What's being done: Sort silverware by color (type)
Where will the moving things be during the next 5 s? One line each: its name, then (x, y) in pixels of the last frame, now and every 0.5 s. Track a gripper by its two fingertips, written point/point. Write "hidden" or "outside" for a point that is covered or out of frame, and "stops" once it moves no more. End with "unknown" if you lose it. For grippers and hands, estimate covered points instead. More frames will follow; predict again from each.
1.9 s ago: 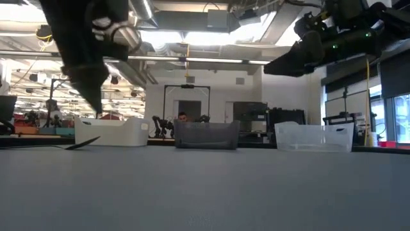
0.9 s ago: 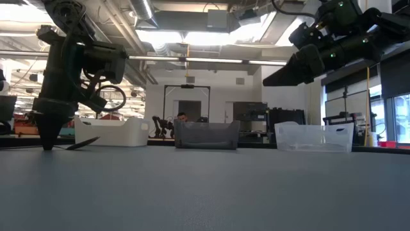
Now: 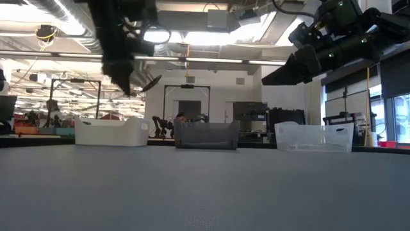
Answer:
black plastic spoon: (126, 92) (126, 100) (125, 114) hidden hidden hidden hidden hidden hidden hidden hidden
robot's left gripper: (130, 97)/(130, 97) (132, 99)/(132, 100) (124, 119)/(124, 119) (124, 113)/(125, 116) (130, 96)/(130, 96) (46, 80)/(44, 74) outside outside outside outside outside
robot's right gripper: (263, 82)/(263, 84) (260, 76)/(261, 76) (259, 70)/(260, 68) (259, 70)/(260, 68) (258, 60)/(257, 62) (278, 31)/(269, 37) (294, 27)/(281, 36) (293, 29)/(281, 38) (293, 29)/(281, 38) (293, 29)/(281, 38) (285, 31)/(277, 37)

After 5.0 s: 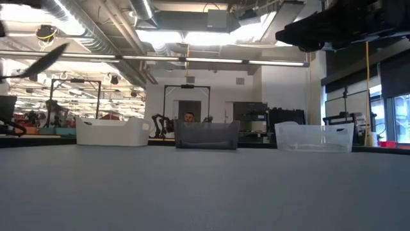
black plastic spoon: (13, 75) (79, 71) (99, 77) hidden hidden hidden hidden hidden hidden hidden hidden
robot's left gripper: outside (96, 67)/(96, 67) (121, 70)/(121, 71) (129, 96)/(129, 97) (119, 113)/(119, 114) (133, 100)/(136, 102) (140, 93)/(141, 90) (96, 90)/(94, 81) outside outside outside
robot's right gripper: (285, 31)/(277, 37) (274, 31)/(271, 31) (258, 50)/(261, 47) (254, 57)/(258, 54) (254, 58)/(257, 54) (254, 57)/(257, 54) (253, 50)/(254, 48) (269, 33)/(263, 35) outside/(294, 9) outside/(307, 4) outside/(303, 9)

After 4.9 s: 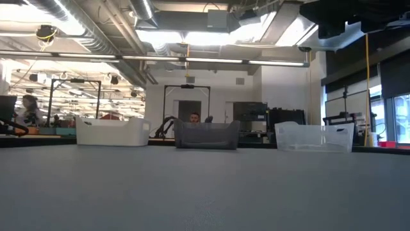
silver spoon: hidden hidden hidden hidden hidden (186, 100) (204, 103) (202, 123) (205, 144) stops
robot's left gripper: outside outside outside outside (132, 100)/(131, 101) (194, 100)/(194, 101) (213, 93)/(213, 94) (204, 112)/(205, 112) (204, 103)/(206, 105) (226, 90)/(228, 90) (232, 52)/(232, 48)
robot's right gripper: outside/(303, 9) outside/(303, 9) outside/(303, 11) (320, 3)/(301, 15) (302, 25)/(292, 29) (279, 56)/(280, 52) (261, 75)/(264, 71) (259, 79)/(262, 77) (258, 79)/(262, 76) (260, 75)/(260, 73) (321, 72)/(305, 75)

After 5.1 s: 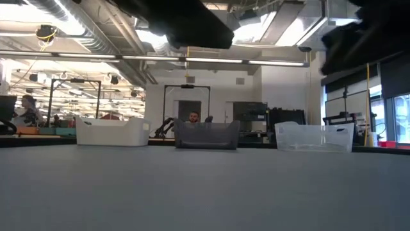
white plastic spoon: hidden hidden hidden hidden (384, 123) (344, 108) (304, 92) (302, 102) (309, 120) (315, 146) (316, 147)
robot's left gripper: (232, 45)/(233, 39) (224, 34)/(226, 23) (223, 35)/(225, 24) (224, 37)/(227, 27) (221, 41)/(222, 34) (218, 64)/(215, 60) (215, 66)/(207, 63) (205, 100)/(200, 99) stops
robot's right gripper: (342, 67)/(323, 73) outside outside outside (393, 111)/(393, 111) (317, 83)/(317, 83) (295, 85)/(295, 85) (299, 100)/(299, 100) (309, 119)/(309, 119) (308, 126)/(309, 124) (291, 87)/(291, 86)

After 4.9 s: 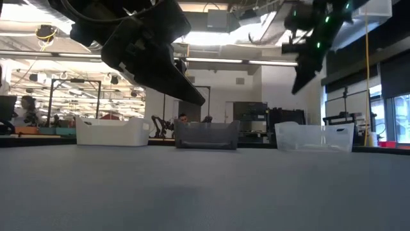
white plastic spoon: hidden hidden hidden hidden hidden (382, 101) (297, 72) (291, 97) (305, 128) (310, 145) (310, 145)
robot's left gripper: (204, 102)/(201, 100) (207, 82)/(203, 78) (213, 41)/(211, 28) (228, 30)/(229, 13) (228, 30)/(230, 14) (226, 34)/(224, 25) (174, 62)/(169, 58) (168, 72)/(166, 71) (171, 75)/(170, 77) (175, 72)/(173, 74) (170, 83)/(169, 83)
robot's right gripper: (294, 94)/(294, 93) (320, 71)/(313, 75) outside outside outside (404, 109)/(403, 109) (291, 72)/(291, 72) (291, 99)/(291, 99) (306, 126)/(307, 125) (290, 101)/(293, 102) (260, 73)/(260, 75)

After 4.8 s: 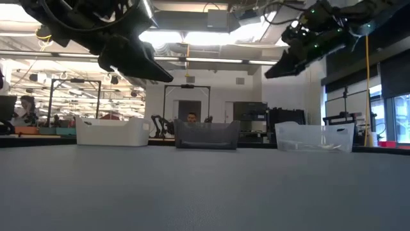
robot's left gripper: (174, 79)/(171, 79) (148, 76)/(148, 76) (119, 66)/(119, 66) (111, 66)/(111, 66) (105, 60)/(105, 60) (105, 56)/(104, 56) stops
robot's right gripper: (266, 76)/(267, 77) (261, 78)/(261, 78) (269, 80)/(269, 81) (290, 77)/(290, 77) (302, 73)/(302, 74) (313, 72)/(313, 72) (318, 65)/(318, 66) (316, 69)/(316, 69) (318, 70)/(318, 70) (323, 66)/(323, 66) (323, 66)/(322, 66)

